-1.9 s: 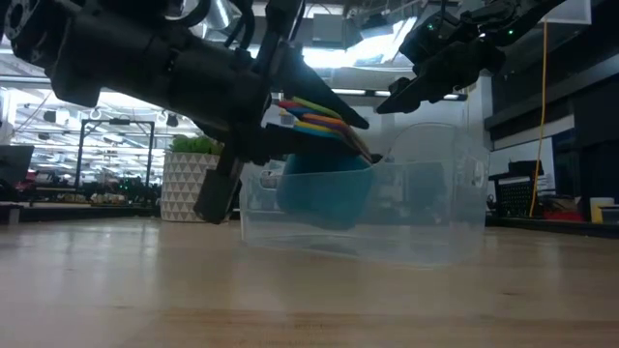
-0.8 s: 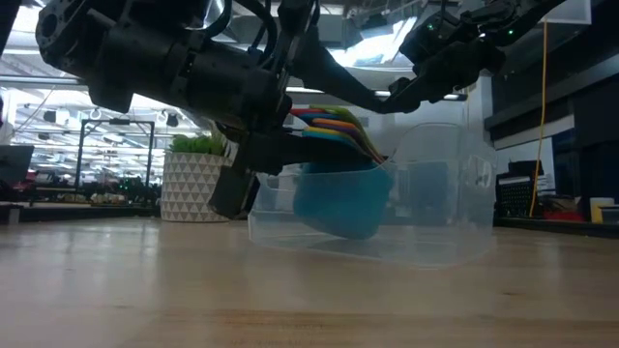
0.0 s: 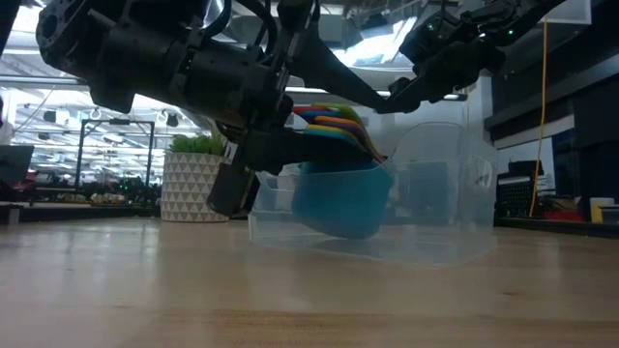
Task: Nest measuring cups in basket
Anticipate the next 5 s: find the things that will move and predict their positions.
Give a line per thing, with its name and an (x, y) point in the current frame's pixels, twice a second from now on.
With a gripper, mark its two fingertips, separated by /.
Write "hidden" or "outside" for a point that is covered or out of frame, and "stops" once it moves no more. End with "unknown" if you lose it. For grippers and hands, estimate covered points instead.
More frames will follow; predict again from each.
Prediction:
stack of colorful measuring cups: (342, 177) (329, 177) (327, 175) (323, 174) (319, 177) (319, 176) (318, 175) (313, 174) (303, 177) (302, 185) (302, 189)
clear plastic basket: (374, 201) (364, 201) (361, 201) (360, 201) (359, 201) (360, 201) (357, 199) (349, 194) (337, 199) stops
robot's left gripper: (367, 156)/(382, 110) (364, 159)/(379, 114) (364, 157)/(378, 113) (345, 152)/(364, 109) (325, 168)/(350, 125) (327, 162)/(353, 118) (318, 157)/(348, 109) (306, 174)/(340, 128) (288, 160)/(322, 117) (275, 153)/(313, 108) (247, 73)/(289, 16)

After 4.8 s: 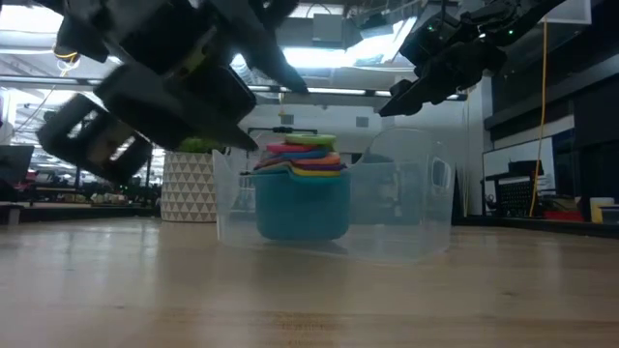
robot's left gripper: (255, 142)/(299, 92) (316, 20)/outside (338, 50)/(342, 30) (292, 30)/(291, 16) (226, 15)/(218, 3) (195, 62)/(185, 53) (179, 78)/(166, 69) (178, 86)/(165, 78) stops
robot's right gripper: (398, 104)/(380, 115) (398, 104)/(380, 115) (397, 103)/(380, 114) (397, 103)/(380, 114) (397, 103)/(380, 114) (397, 103)/(380, 114) (397, 103)/(380, 114) (396, 103)/(379, 114) (391, 71)/(381, 81) (436, 22)/(432, 26) (479, 16)/(479, 16)

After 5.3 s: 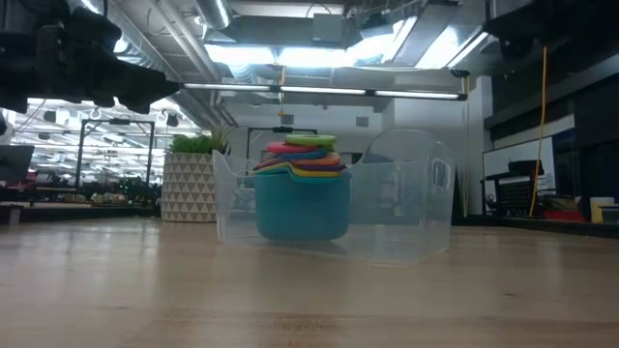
robot's left gripper: (178, 86)/(165, 77) (178, 86)/(165, 77) (177, 82)/(164, 71) (180, 84)/(171, 75) (180, 92)/(171, 84) (177, 111)/(169, 104) stops
robot's right gripper: (481, 27)/(481, 27) (484, 36)/(484, 36) (503, 33)/(503, 33) (492, 61)/(491, 61) (485, 82)/(484, 82) (484, 88)/(483, 89) stops

